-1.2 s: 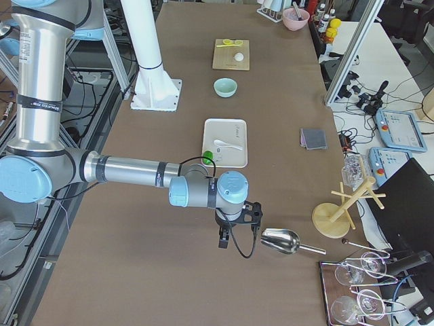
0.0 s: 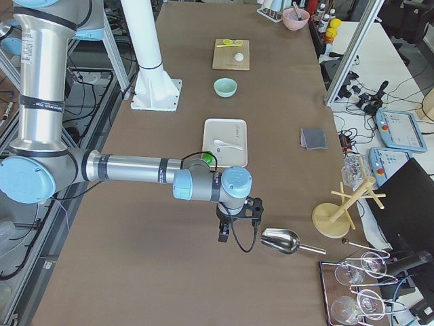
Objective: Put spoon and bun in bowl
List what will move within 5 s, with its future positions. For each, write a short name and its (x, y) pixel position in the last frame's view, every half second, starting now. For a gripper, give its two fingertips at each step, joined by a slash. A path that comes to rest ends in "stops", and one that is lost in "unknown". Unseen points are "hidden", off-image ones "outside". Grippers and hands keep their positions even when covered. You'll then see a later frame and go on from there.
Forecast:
white ceramic spoon: (227, 145) hidden hidden hidden (227, 145) (227, 145) (227, 144) (227, 144) (231, 136) (231, 117) (229, 95)
left gripper: (222, 242)/(224, 234) (225, 219)/(227, 212) (228, 196)/(230, 191) (231, 173)/(233, 169) (228, 161)/(229, 156) (226, 155)/(228, 150) (227, 151)/(228, 147) (229, 148)/(230, 145) (233, 138)/(234, 136) (231, 119)/(232, 117) (228, 96)/(229, 94)

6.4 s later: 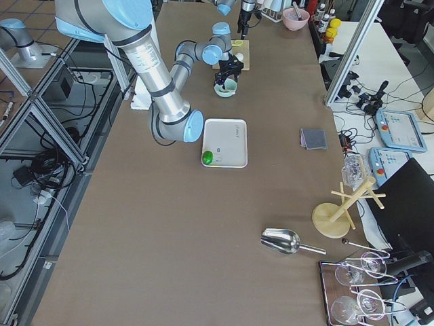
white round bun: (239, 57) (239, 57) (239, 57) (239, 57) hidden hidden hidden hidden hidden hidden (222, 85)
left gripper: (223, 88)/(216, 86) (224, 95)/(218, 91) (226, 101)/(221, 97) (226, 105)/(222, 100) (226, 108)/(222, 103) (226, 112)/(222, 106) (227, 117)/(224, 111) (229, 124)/(226, 119) (233, 136)/(232, 131) (244, 162)/(244, 156) (250, 191)/(251, 185)
right gripper: (242, 39)/(239, 35) (241, 47)/(239, 42) (240, 54)/(238, 50) (240, 56)/(238, 52) (236, 58)/(234, 55) (232, 61)/(230, 57) (231, 60)/(229, 57) (235, 56)/(231, 53) (239, 48)/(234, 44) (244, 27)/(241, 24) (247, 13)/(246, 10)

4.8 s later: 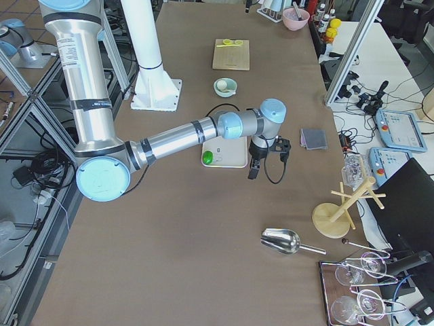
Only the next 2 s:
left gripper: (252, 179)/(253, 174) (246, 215)/(248, 208) (243, 224)/(245, 217) (241, 229)/(243, 221) (241, 229)/(243, 221)

